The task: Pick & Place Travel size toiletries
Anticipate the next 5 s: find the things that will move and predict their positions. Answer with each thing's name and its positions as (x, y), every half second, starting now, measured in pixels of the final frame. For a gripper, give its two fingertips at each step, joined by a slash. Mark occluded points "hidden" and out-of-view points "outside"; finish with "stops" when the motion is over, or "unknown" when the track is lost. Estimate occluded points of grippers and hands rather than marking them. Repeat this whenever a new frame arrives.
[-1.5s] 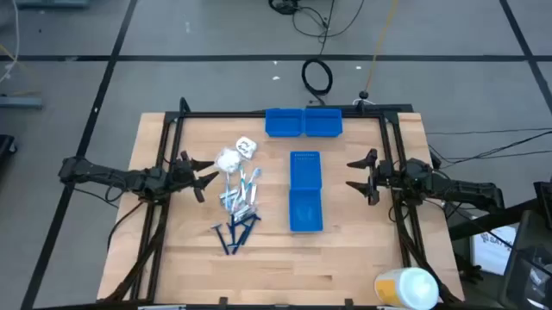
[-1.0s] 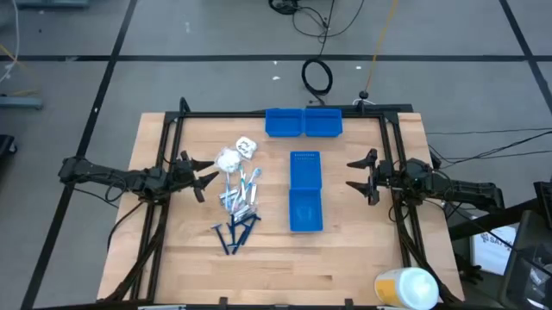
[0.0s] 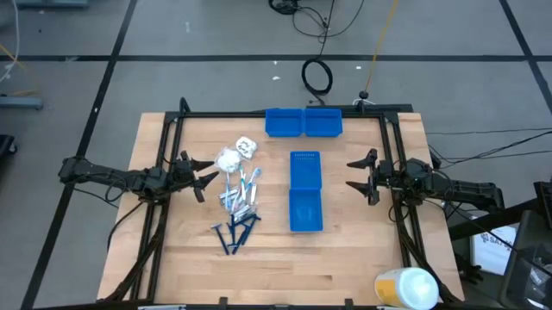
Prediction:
white plastic-wrapped packet: (246, 147) (246, 147) (246, 147) (246, 147) (246, 147) (246, 148) (247, 146) (250, 136) (259, 123) (274, 128) (290, 138)
robot's left gripper: (216, 163)/(220, 172) (216, 163)/(220, 172) (216, 163)/(220, 172) (214, 159)/(218, 167) (217, 141)/(224, 149) (237, 129)/(248, 139) (237, 140)/(247, 148) (246, 141)/(247, 142) (257, 118)/(257, 119) (268, 133)/(268, 134) (285, 139)/(285, 140)
robot's right gripper: (345, 183)/(345, 168) (345, 183)/(345, 168) (345, 183)/(345, 168) (345, 183)/(345, 168) (345, 183)/(345, 168) (345, 183)/(345, 168) (345, 183)/(345, 168) (352, 169)/(353, 154) (362, 161)/(361, 147) (353, 148)/(360, 141) (342, 149)/(349, 139)

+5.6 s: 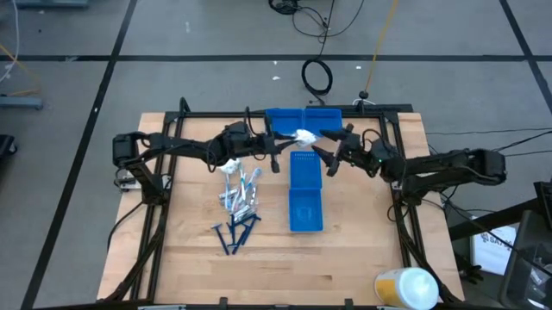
white plastic-wrapped packet: (304, 138) (304, 138) (308, 133) (325, 116) (330, 118) (331, 121) stops
robot's left gripper: (299, 139)/(299, 139) (299, 140)/(299, 140) (296, 130)/(298, 137) (267, 109)/(277, 122) (261, 107)/(271, 118) (260, 109)/(270, 120) (254, 116)/(264, 128) (240, 131)/(250, 141) (244, 127)/(254, 138) (243, 128)/(253, 139) (228, 159)/(239, 168)
robot's right gripper: (312, 145)/(319, 131) (303, 142)/(307, 132) (305, 137)/(306, 137) (330, 114)/(330, 114) (330, 118)/(331, 117) (325, 115)/(335, 109) (322, 123)/(332, 116) (333, 119)/(343, 113) (326, 127)/(333, 122) (316, 128)/(321, 122) (313, 141)/(315, 131)

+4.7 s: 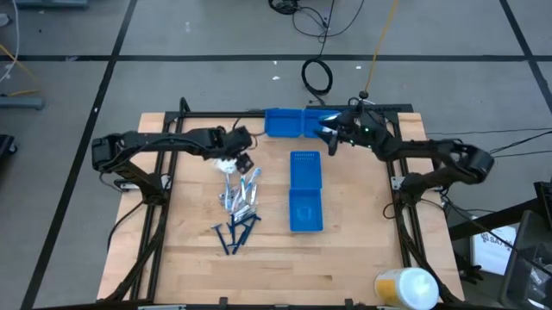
white pad in clear wrapper: (228, 161) hidden hidden (260, 149) (288, 153) (291, 154) (295, 155) (301, 146) (312, 124) (316, 118) (314, 125)
robot's left gripper: (237, 145)/(246, 156) (221, 158)/(233, 166) (226, 163)/(230, 165) (258, 152)/(258, 152) (284, 156)/(284, 156) (293, 158)/(293, 158) (296, 161)/(295, 161) (288, 130)/(291, 138) (254, 112)/(263, 123) (246, 117)/(254, 125) (245, 119)/(253, 127)
robot's right gripper: (313, 129)/(317, 122) (312, 149)/(313, 139) (310, 149)/(312, 139) (314, 138)/(319, 129) (309, 152)/(310, 142) (300, 156)/(302, 140) (300, 158)/(300, 150) (300, 154)/(300, 152) (316, 123)/(317, 121) (318, 124)/(320, 122) (316, 123)/(324, 116)

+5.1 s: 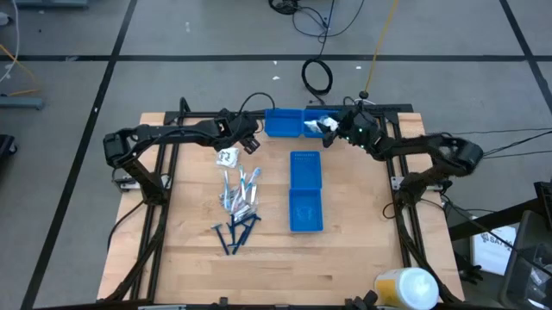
white plastic-wrapped packet: (228, 157) (228, 157) (228, 157) (228, 157) (227, 156) (226, 156) (251, 141) (279, 133) (293, 138) stops
robot's left gripper: (241, 122)/(249, 130) (225, 143)/(233, 148) (221, 152)/(229, 155) (227, 152)/(227, 152) (219, 151)/(224, 153) (216, 154)/(227, 158) (230, 148)/(230, 148) (285, 127)/(286, 128) (290, 137)/(290, 138) (288, 134)/(288, 134) (293, 139)/(293, 139)
robot's right gripper: (316, 122)/(325, 114) (319, 129)/(326, 119) (319, 129)/(326, 119) (319, 129)/(326, 120) (319, 130)/(326, 120) (319, 130)/(326, 120) (319, 130)/(326, 120) (309, 140)/(313, 129) (300, 144)/(305, 132) (299, 146)/(304, 134) (292, 147)/(296, 135)

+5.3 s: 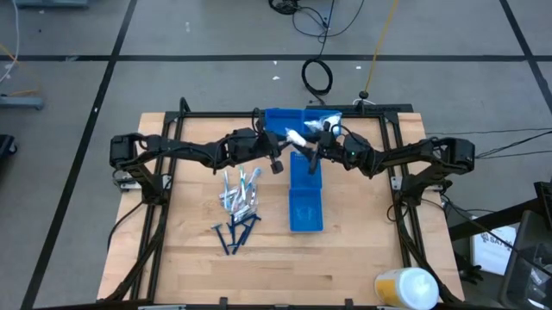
white plastic-wrapped packet: (295, 137) (305, 123) (322, 115) (321, 121) stops
wrapped light blue toothbrush: (250, 183) (250, 183) (250, 183) (250, 183) (250, 183) (250, 183) (250, 183) (250, 183) (248, 183) (245, 179) (260, 156)
wrapped teal and white toothbrush: (242, 183) (242, 183) (242, 183) (242, 183) (242, 183) (242, 183) (242, 183) (242, 182) (240, 182) (235, 176) (235, 172)
robot's left gripper: (292, 137)/(293, 141) (282, 120)/(291, 133) (278, 117)/(288, 131) (279, 120)/(289, 134) (279, 120)/(289, 134) (277, 124)/(286, 138) (260, 156)/(266, 169) (252, 171)/(260, 183) (252, 172)/(257, 180) (258, 173)/(259, 174) (273, 139)/(273, 141)
robot's right gripper: (293, 142)/(296, 136) (306, 125)/(306, 125) (323, 114)/(323, 114) (322, 125)/(323, 124) (319, 122)/(324, 119) (317, 121)/(327, 114) (311, 134)/(316, 123) (308, 142)/(313, 130) stops

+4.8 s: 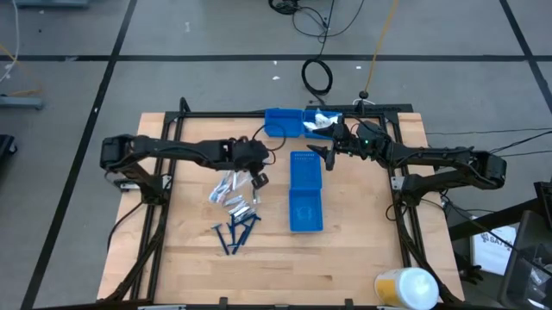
wrapped light blue toothbrush: (248, 175) (279, 127) (281, 121) (283, 120) stops
robot's left gripper: (265, 161)/(266, 163) (289, 121)/(290, 123) (292, 111)/(292, 113) (291, 113)/(292, 115) (284, 106)/(289, 115) (271, 99)/(280, 110) (235, 144)/(245, 150) (235, 177)/(242, 182) (232, 177)/(240, 181) (232, 180)/(238, 184) (237, 178)/(238, 179)

